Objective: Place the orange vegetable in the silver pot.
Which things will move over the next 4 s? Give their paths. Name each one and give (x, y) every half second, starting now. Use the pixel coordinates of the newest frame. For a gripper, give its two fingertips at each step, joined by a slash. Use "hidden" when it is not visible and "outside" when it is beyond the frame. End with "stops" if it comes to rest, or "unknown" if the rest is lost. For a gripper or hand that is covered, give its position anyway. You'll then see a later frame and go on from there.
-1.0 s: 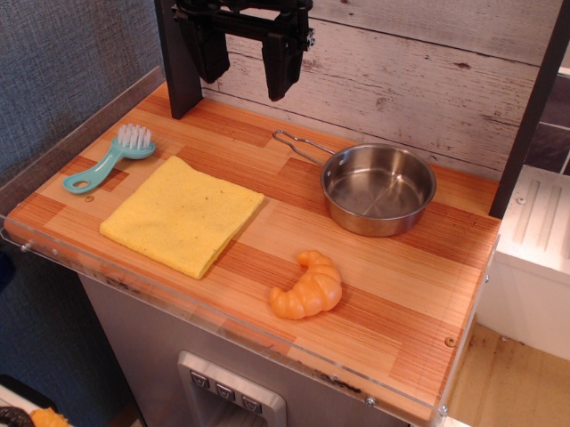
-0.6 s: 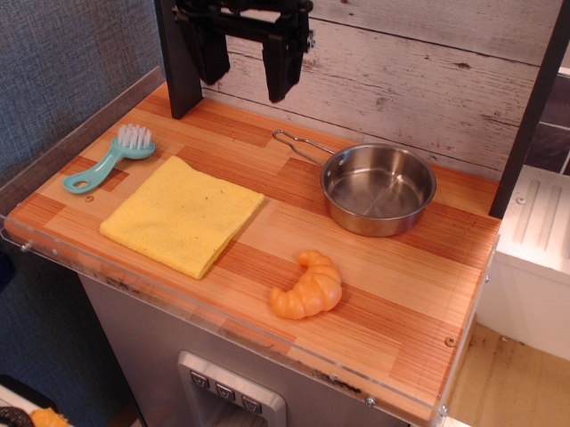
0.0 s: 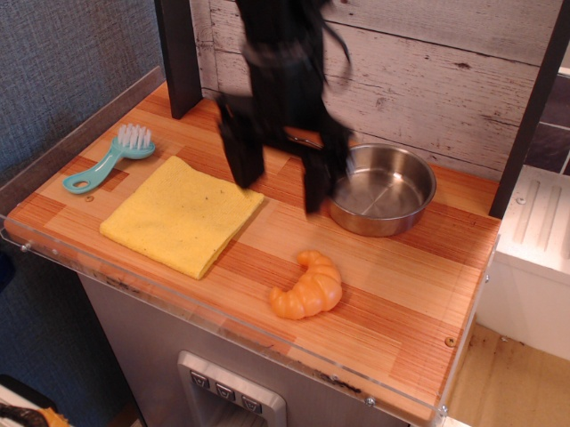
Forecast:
orange toy croissant: (309, 286) (309, 286) (309, 286) (312, 288) (315, 288) (342, 218) (377, 162) (367, 183) (368, 197)
black robot gripper: (247, 185)/(313, 211) (258, 229)/(323, 260) (270, 273)/(333, 309) (279, 288)/(339, 322) (297, 287)/(346, 317) (323, 218)/(375, 246) (358, 163)/(409, 183) (331, 157)/(385, 176) (301, 125)/(364, 141)

